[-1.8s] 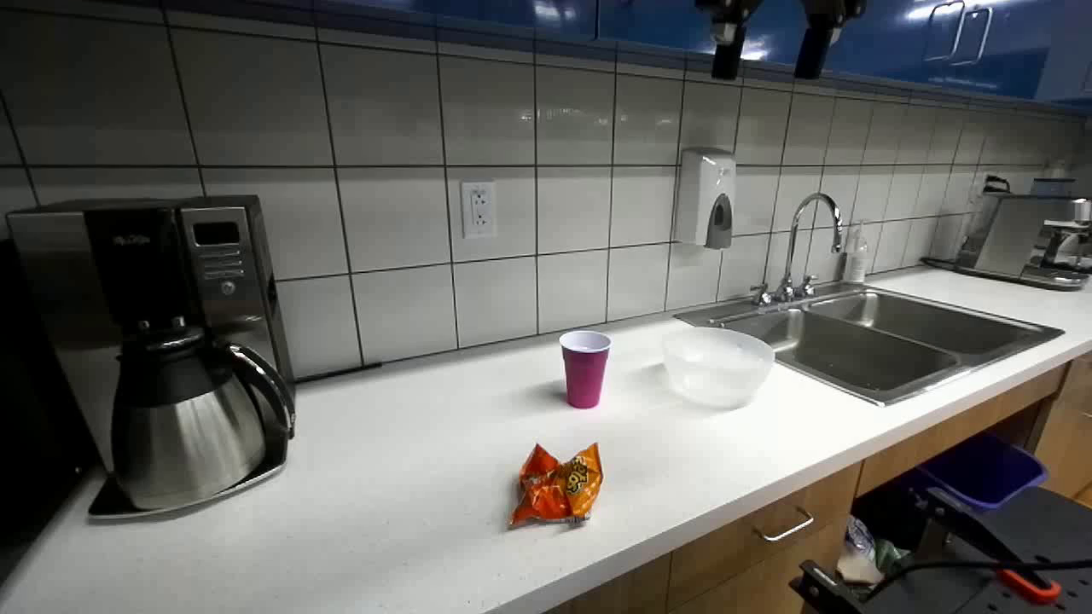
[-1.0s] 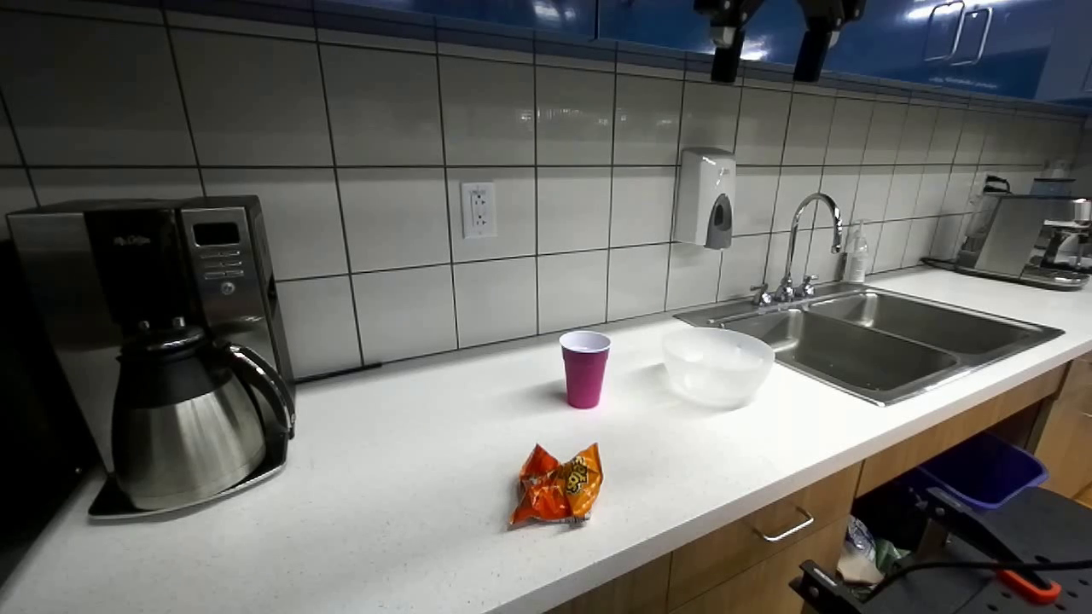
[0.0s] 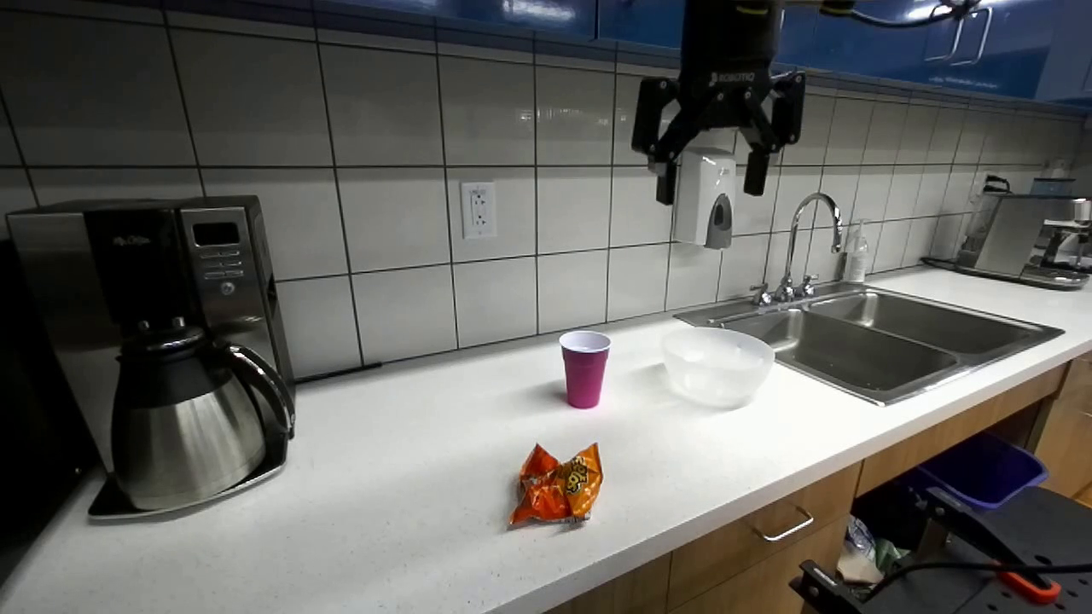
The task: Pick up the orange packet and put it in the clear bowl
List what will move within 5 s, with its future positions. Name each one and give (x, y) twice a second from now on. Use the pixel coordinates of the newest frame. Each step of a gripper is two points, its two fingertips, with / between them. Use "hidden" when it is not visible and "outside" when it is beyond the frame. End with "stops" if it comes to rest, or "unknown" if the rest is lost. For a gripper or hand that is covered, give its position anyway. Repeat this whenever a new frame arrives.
gripper: (747, 192)/(669, 202) (727, 243)/(639, 256) (727, 286)/(634, 297) (719, 334)/(629, 341) (675, 357)/(597, 363) (642, 382)/(572, 387) (640, 403)/(574, 410) (623, 399)/(560, 406) (618, 401)/(556, 409) (609, 401)/(546, 409) (609, 401)/(546, 409)

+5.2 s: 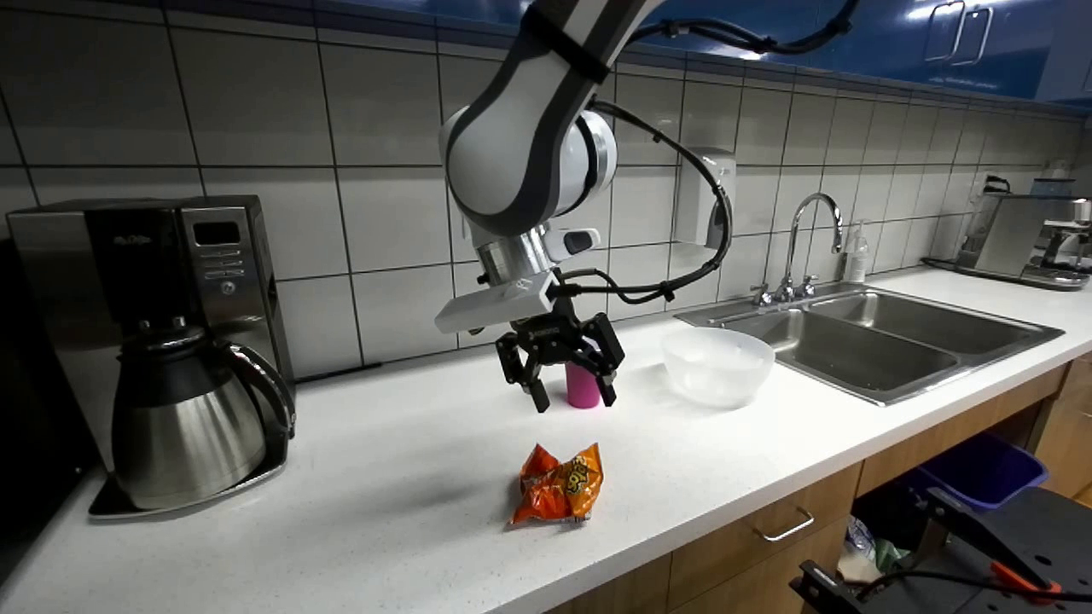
orange snack packet: (558, 488) (558, 488) (558, 488) (558, 488) (558, 488) (560, 488) (563, 488) (561, 487) (560, 481) (578, 427) (610, 395)
gripper: (608, 401)/(546, 409) (601, 401)/(540, 403) (594, 413)/(534, 413) (587, 448)/(530, 443) (586, 470)/(531, 462) (588, 478)/(535, 469) (576, 479)/(539, 473) (557, 482)/(551, 481) (554, 474)/(554, 474) (568, 424)/(567, 424) (602, 378)/(602, 378)

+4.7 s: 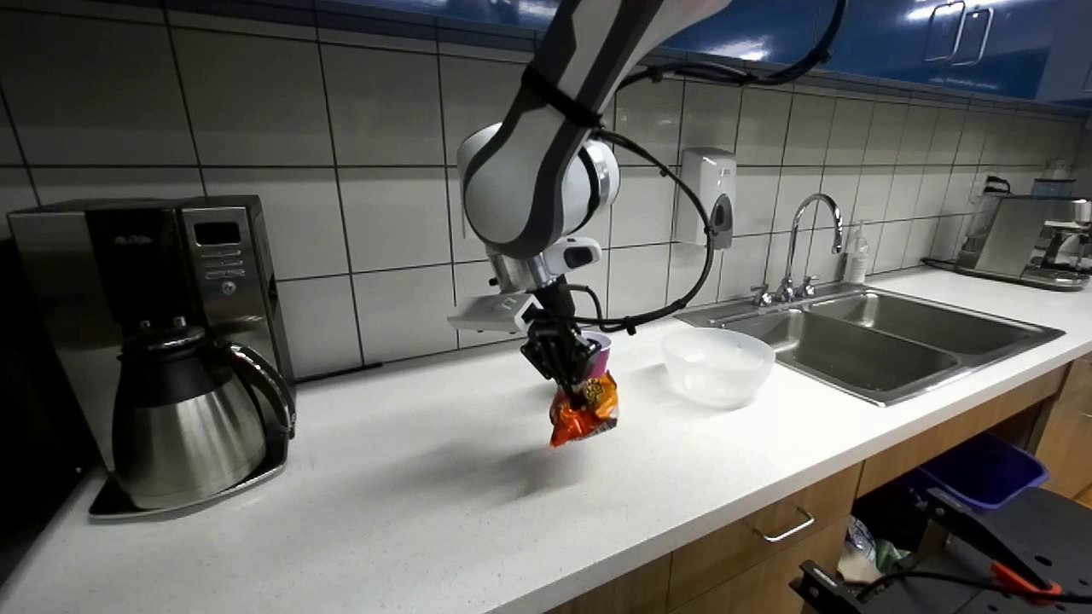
orange snack packet: (584, 409) (624, 388) (664, 367) (702, 347) (723, 335) (727, 332) (727, 334) (730, 356) (720, 373) stops
gripper: (577, 405)/(577, 405) (619, 371)/(619, 371) (670, 353)/(670, 353) (699, 344)/(699, 344) (721, 331)/(721, 331) (724, 330)/(724, 330) (725, 329)/(725, 329) (731, 341)/(725, 339) (720, 334)/(692, 331) (703, 336)/(655, 338) (759, 354)/(698, 365)

